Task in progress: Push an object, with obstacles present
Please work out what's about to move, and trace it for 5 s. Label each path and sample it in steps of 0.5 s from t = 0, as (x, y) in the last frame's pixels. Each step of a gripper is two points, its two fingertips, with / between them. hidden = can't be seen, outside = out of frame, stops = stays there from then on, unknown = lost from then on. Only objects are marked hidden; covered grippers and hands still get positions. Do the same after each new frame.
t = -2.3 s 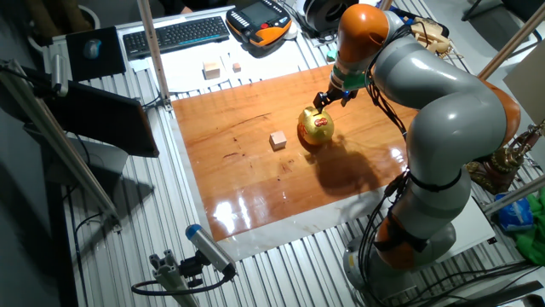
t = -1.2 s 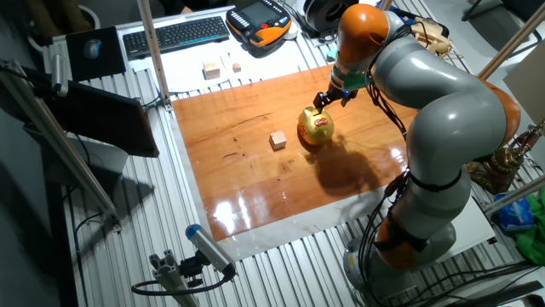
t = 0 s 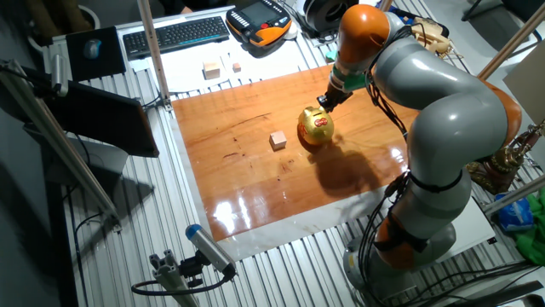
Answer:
gripper: (325, 112)/(329, 110) (324, 112)/(324, 112) (316, 115)/(316, 115) (310, 117)/(310, 117) (306, 121)/(306, 121) (300, 127)/(300, 127) (298, 130)/(298, 130) (298, 130)/(298, 130) (297, 130)/(297, 130) (291, 132)/(291, 132) (285, 136)/(285, 136)

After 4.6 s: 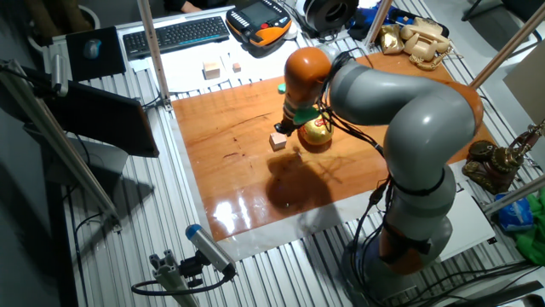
small wooden cube: (278, 141) (278, 141) (278, 141) (278, 141) (278, 141) (278, 140) (277, 139) (275, 137) (274, 134) (273, 131) (272, 129)
gripper: (289, 134)/(289, 134) (285, 137)/(285, 137) (284, 144)/(284, 144) (284, 146)/(284, 146) (283, 147)/(283, 147) (282, 148)/(282, 148) (281, 145)/(281, 145) (279, 143)/(279, 143) (278, 140)/(278, 140) (277, 136)/(277, 136) (276, 132)/(276, 132)

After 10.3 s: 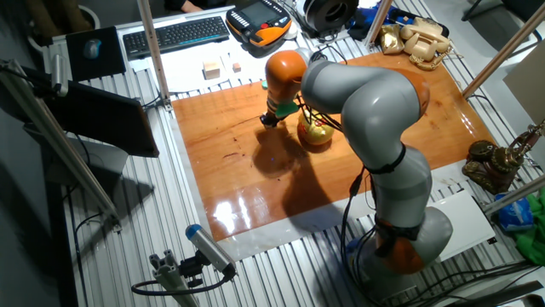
small wooden cube: (269, 119) (269, 119) (269, 119) (269, 119) (269, 119) (270, 119) (272, 119) (274, 118) (277, 117) (281, 115) (284, 114)
gripper: (273, 124)/(273, 124) (274, 124)/(274, 124) (268, 124)/(268, 124) (260, 122)/(260, 122) (260, 119)/(260, 119) (262, 119)/(262, 119) (264, 120)/(264, 120) (267, 118)/(267, 118) (270, 118)/(270, 118) (274, 117)/(274, 117) (277, 116)/(277, 116)

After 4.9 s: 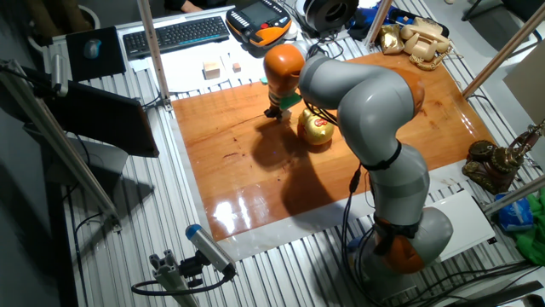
small wooden cube: (284, 114) (286, 113) (289, 112) (290, 111) stops

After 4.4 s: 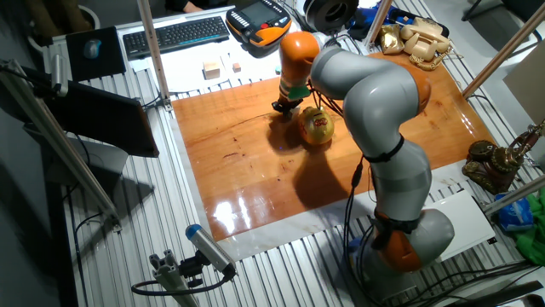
small wooden cube: (292, 110) (293, 109) (295, 109) (297, 107) (301, 105) (306, 102) (310, 101) (315, 100) (322, 99) (327, 98) (329, 97)
gripper: (284, 113)/(284, 113) (284, 113)/(284, 113) (284, 113)/(284, 113) (288, 108)/(288, 108) (291, 107)/(291, 107) (296, 104)/(296, 104) (300, 101)/(300, 101) (306, 101)/(306, 101) (312, 99)/(312, 99) (317, 98)/(317, 98) (320, 97)/(320, 97)

